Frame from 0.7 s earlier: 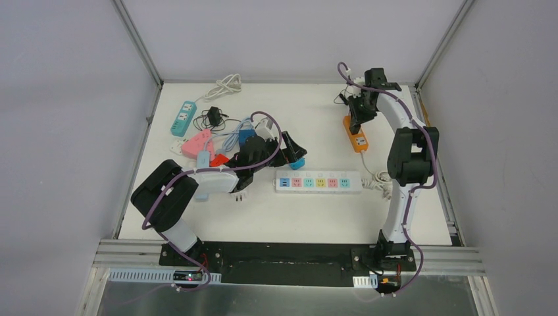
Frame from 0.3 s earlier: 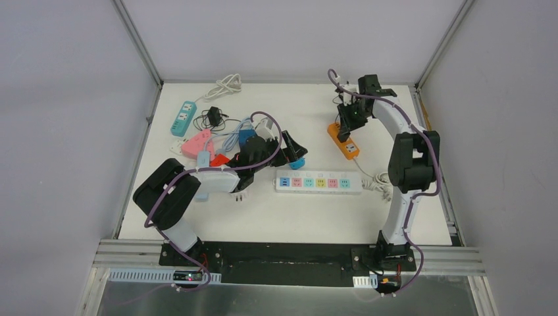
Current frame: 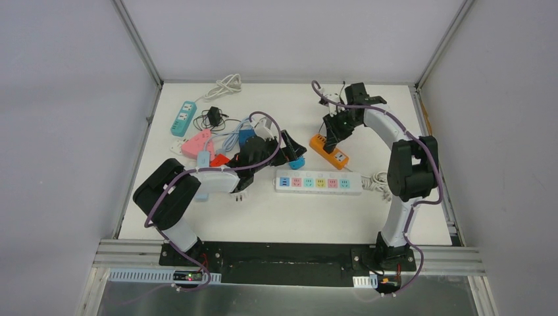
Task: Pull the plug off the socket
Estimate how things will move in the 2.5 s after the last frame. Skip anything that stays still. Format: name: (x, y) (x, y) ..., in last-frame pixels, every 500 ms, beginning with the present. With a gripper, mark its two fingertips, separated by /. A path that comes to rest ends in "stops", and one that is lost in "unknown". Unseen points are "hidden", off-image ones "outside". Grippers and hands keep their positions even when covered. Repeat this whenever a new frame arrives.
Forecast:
black plug adapter: (330, 147) (326, 148) (323, 150) (322, 146) (339, 147) (360, 148)
robot's left gripper: (291, 152)/(306, 148) (300, 148)/(303, 147) (311, 143)/(312, 142) (310, 149)/(311, 149) (290, 133)/(303, 133) (248, 135)/(272, 137)
robot's right gripper: (327, 143)/(330, 141) (323, 145)/(326, 143) (321, 147)/(324, 144) (321, 145)/(324, 142) (353, 131)/(358, 130) (356, 141)/(370, 138)

